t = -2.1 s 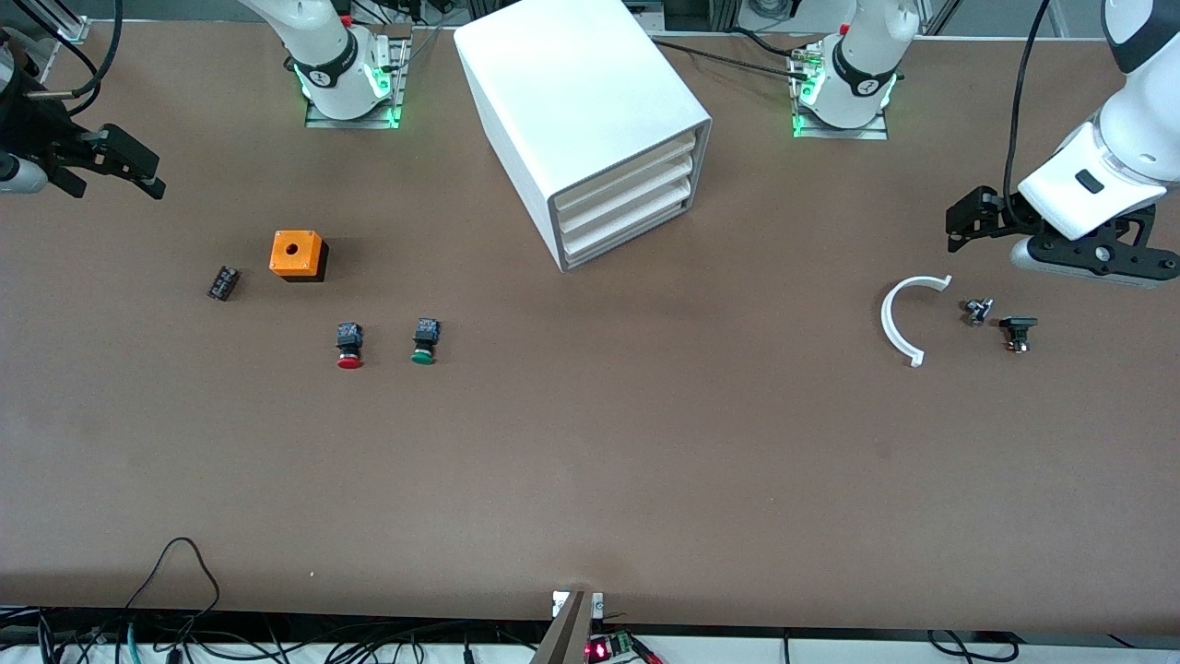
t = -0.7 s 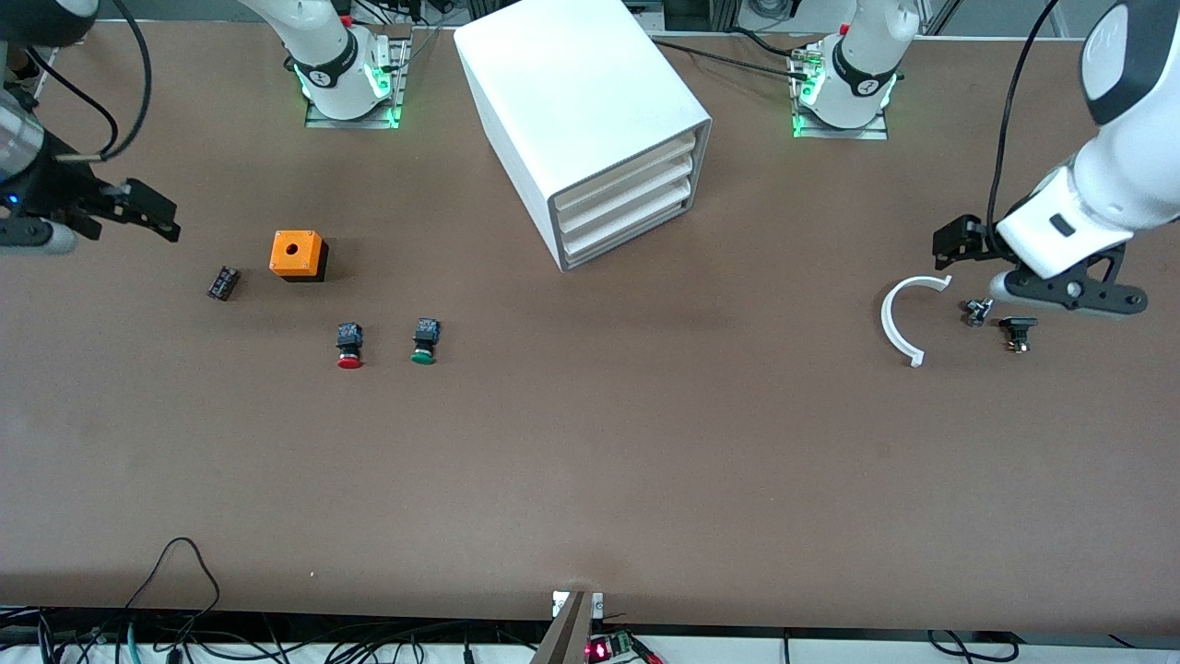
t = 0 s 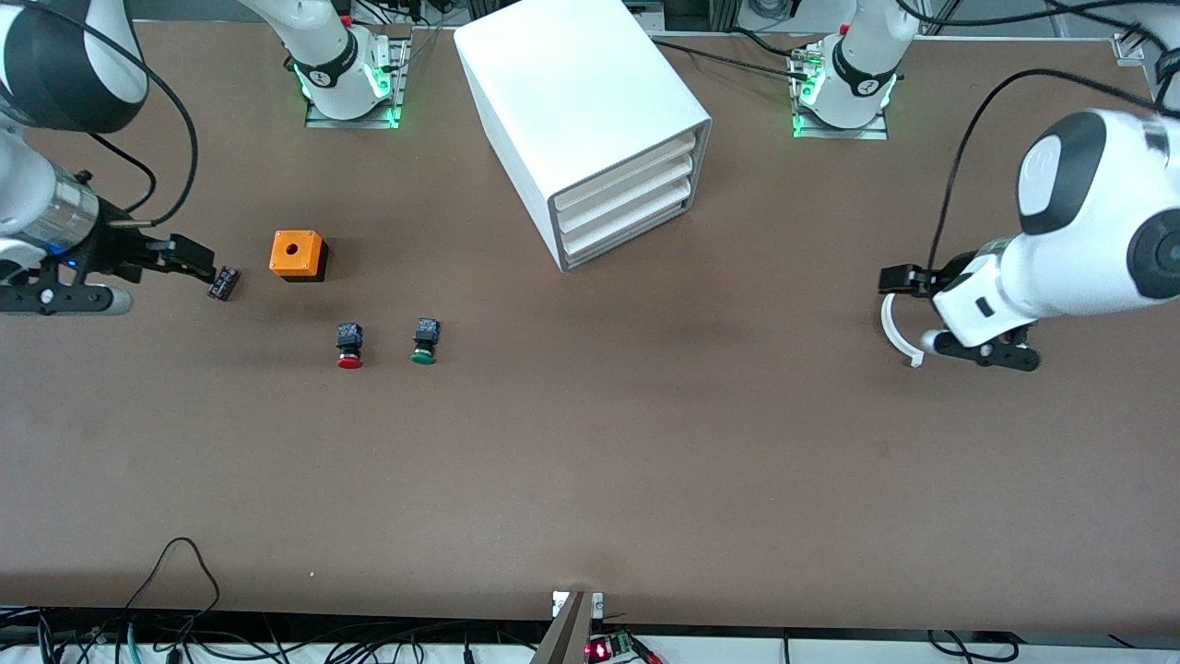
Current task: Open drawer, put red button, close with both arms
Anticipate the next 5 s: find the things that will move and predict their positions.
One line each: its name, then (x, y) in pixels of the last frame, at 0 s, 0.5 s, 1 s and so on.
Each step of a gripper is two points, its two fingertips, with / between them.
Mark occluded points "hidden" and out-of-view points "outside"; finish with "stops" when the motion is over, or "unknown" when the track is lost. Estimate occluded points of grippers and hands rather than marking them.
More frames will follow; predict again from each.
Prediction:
red push button: (348, 345) (348, 345) (348, 345) (348, 345) (348, 345) (348, 345) (348, 345) (348, 345) (358, 355) (368, 366) (397, 363)
white drawer: (599, 144) (599, 144) (599, 144) (599, 144) (599, 144) (633, 201) (649, 232) stops
robot's left gripper: (885, 286)/(944, 298) (764, 262)/(798, 271) (670, 218)/(692, 234) (644, 181)/(665, 199) (641, 175)/(651, 183) (679, 230)/(682, 233) (696, 272)/(705, 278) (703, 284)/(727, 299) (766, 337)/(796, 353) (837, 344)/(871, 362) (990, 293)/(1046, 318)
robot's right gripper: (140, 275)/(209, 277) (209, 320)/(273, 317) (250, 340)/(308, 337) (299, 345)/(351, 340) (308, 339)/(358, 335) (312, 336)/(361, 333) (320, 341)/(367, 338) (340, 341)/(368, 338) (343, 351)/(364, 348) (325, 365)/(349, 360) (378, 370)/(403, 356)

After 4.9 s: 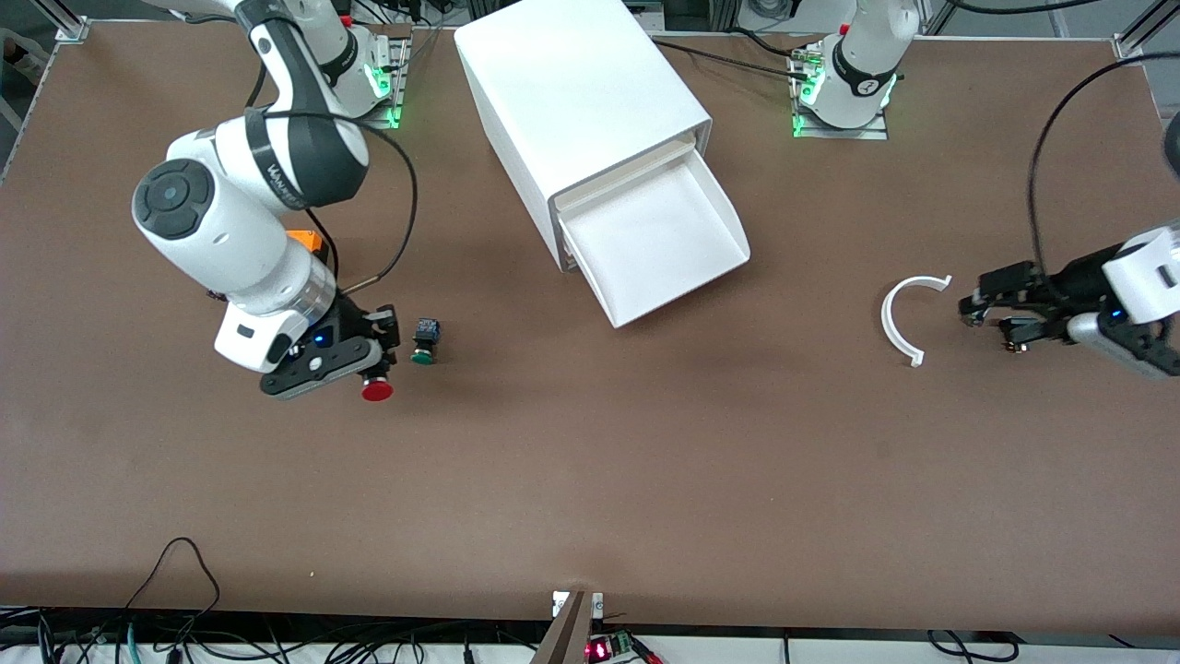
red push button: (376, 374) (469, 323) (562, 271) (636, 231) (643, 232) stops
robot's left gripper: (964, 309)/(1014, 336) (1023, 258)/(1099, 275) (996, 267)/(1078, 275) (1002, 269)/(1083, 276) (1009, 270)/(1091, 276) (1009, 270)/(1090, 276) (1008, 271)/(1089, 276) (1008, 271)/(1089, 277) (1008, 271)/(1090, 277) (1000, 271)/(1082, 278) (914, 301)/(986, 302)
robot's right gripper: (363, 370)/(389, 360) (456, 344)/(473, 321) (549, 301)/(554, 276) (621, 254)/(618, 232) (632, 255)/(625, 235) (625, 260)/(617, 241) (626, 257)/(618, 237) (627, 257)/(619, 238) (638, 252)/(628, 231) (647, 262)/(639, 215) (553, 312)/(582, 261)

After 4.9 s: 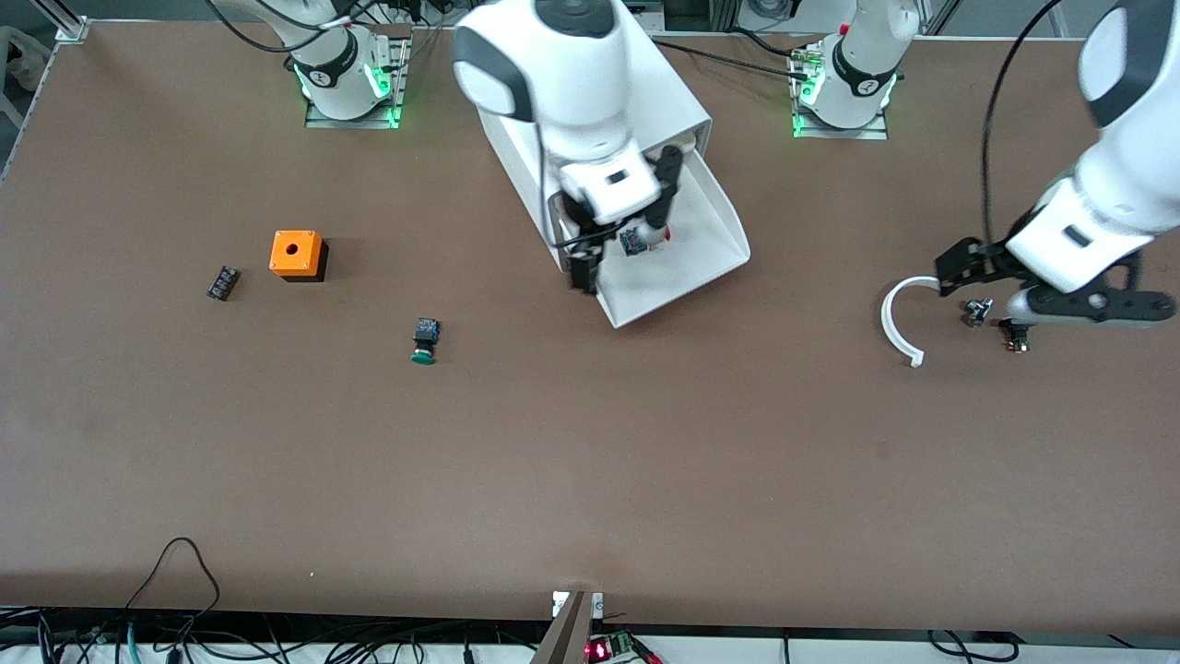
white drawer: (649, 232) (649, 232) (649, 232) (634, 205) (615, 172) (599, 144) stops
robot's left gripper: (945, 289)/(1021, 293) (806, 337)/(866, 330) (714, 357)/(761, 342) (688, 325)/(733, 312) (657, 270)/(705, 264) (634, 232)/(682, 232) (631, 217)/(681, 218) (719, 305)/(769, 292) (870, 322)/(933, 311) (999, 270)/(1071, 263) (1015, 261)/(1090, 255)
robot's right gripper: (592, 291)/(608, 241) (425, 355)/(489, 319) (272, 350)/(342, 358) (158, 307)/(221, 331) (102, 276)/(170, 293) (109, 267)/(176, 278) (120, 231)/(186, 240) (111, 232)/(180, 235) (85, 218)/(158, 223) (78, 206)/(150, 212) (74, 201)/(146, 206)

